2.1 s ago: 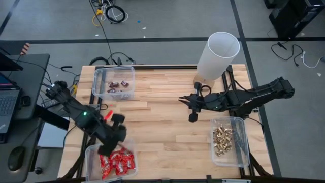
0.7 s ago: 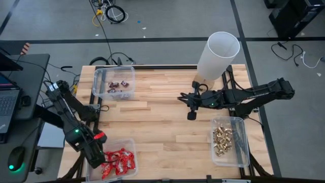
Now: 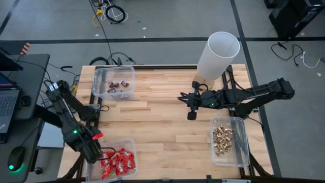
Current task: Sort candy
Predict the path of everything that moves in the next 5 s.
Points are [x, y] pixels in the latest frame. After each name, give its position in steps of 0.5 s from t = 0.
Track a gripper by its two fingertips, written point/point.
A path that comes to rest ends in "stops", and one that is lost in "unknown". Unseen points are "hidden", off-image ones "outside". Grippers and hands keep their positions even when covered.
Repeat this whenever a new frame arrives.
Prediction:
clear tub of red candies: [111, 161] [111, 161] [111, 161] [111, 161] [111, 161] [111, 161] [111, 161] [111, 161] [112, 160] [113, 159] [118, 153]
robot's left gripper: [84, 150]/[84, 150] [85, 150]/[85, 150] [85, 149]/[85, 149] [87, 148]/[87, 148] [92, 145]/[92, 145] [94, 145]/[94, 145] [101, 140]/[101, 140] [117, 127]/[117, 127] [128, 146]/[128, 146] [127, 141]/[127, 141] [133, 132]/[133, 132]

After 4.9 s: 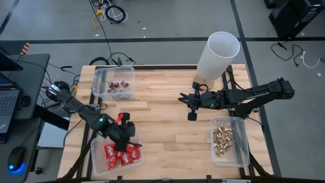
clear tub of red candies: [117, 154] [121, 148] [125, 144] [127, 143] [128, 141] [128, 141] [128, 138] [130, 130] [134, 123] [136, 118] [137, 117]
robot's left gripper: [132, 133]/[132, 133] [137, 124]/[137, 124] [145, 125]/[145, 125] [143, 126]/[143, 126] [115, 163]/[115, 163] [118, 174]/[118, 174] [113, 158]/[113, 158] [112, 142]/[112, 142] [117, 129]/[117, 129] [120, 119]/[120, 119] [118, 121]/[118, 121]
robot's right gripper: [178, 100]/[178, 100] [178, 100]/[178, 100] [180, 101]/[180, 101] [180, 101]/[180, 101] [179, 102]/[179, 102] [173, 106]/[173, 106] [163, 110]/[163, 110] [159, 112]/[159, 112] [158, 112]/[158, 112] [160, 117]/[160, 117] [161, 124]/[161, 124]

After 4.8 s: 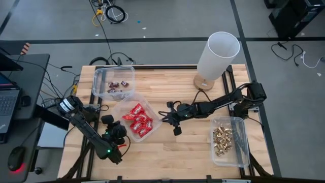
clear tub of red candies: [137, 117] [137, 117] [144, 112] [146, 112] [148, 114] stops
robot's left gripper: [120, 120]/[120, 120] [120, 119]/[120, 119] [126, 110]/[126, 110] [127, 107]/[127, 107] [128, 108]/[128, 108] [124, 110]/[124, 110] [127, 114]/[127, 114] [127, 105]/[127, 105] [123, 93]/[123, 93] [129, 90]/[129, 90] [130, 88]/[130, 88]
robot's right gripper: [160, 121]/[160, 121] [163, 116]/[163, 116] [163, 116]/[163, 116] [163, 120]/[163, 120] [164, 124]/[164, 124] [165, 125]/[165, 125] [169, 119]/[169, 119] stops

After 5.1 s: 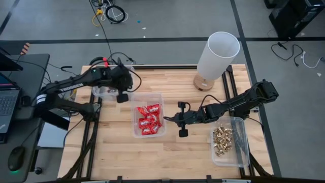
clear tub of red candies: [148, 115] [148, 115] [148, 115] [148, 115] [149, 115] [151, 116] [154, 118] stops
clear tub of brown candies: [114, 83] [114, 83] [115, 84] [115, 85] [115, 88] [116, 93] [119, 99] [119, 103] [118, 105] stops
robot's left gripper: [129, 87]/[129, 87] [130, 87]/[130, 87] [132, 90]/[132, 90] [129, 93]/[129, 93] [127, 100]/[127, 100] [128, 106]/[128, 106] [128, 115]/[128, 115] [125, 123]/[125, 123] [123, 124]/[123, 124] [128, 113]/[128, 113] [134, 103]/[134, 103]

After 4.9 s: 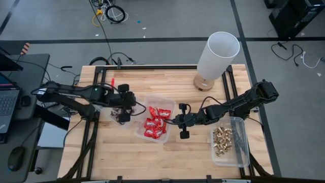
clear tub of brown candies: [118, 106] [117, 109] [116, 112] [115, 115] [115, 115] [114, 115] [114, 115] [116, 109] [118, 104] [119, 100] [119, 98]
robot's left gripper: [134, 104]/[134, 104] [136, 108]/[136, 108] [135, 115]/[135, 115] [128, 128]/[128, 128] [120, 130]/[120, 130] [116, 144]/[116, 144] [111, 140]/[111, 140] [111, 131]/[111, 131] [116, 124]/[116, 124] [118, 117]/[118, 117] [120, 111]/[120, 111]

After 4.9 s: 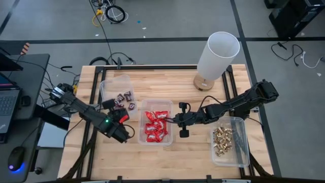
clear tub of brown candies: [119, 98] [119, 98] [119, 98] [118, 97] [118, 97] [117, 96] [116, 93] [115, 91] stops
robot's left gripper: [119, 112]/[119, 112] [118, 107]/[118, 107] [127, 109]/[127, 109] [129, 119]/[129, 119] [128, 117]/[128, 117] [122, 113]/[122, 113] [119, 110]/[119, 110] [119, 107]/[119, 107] [117, 103]/[117, 103] [118, 103]/[118, 103] [118, 117]/[118, 117]

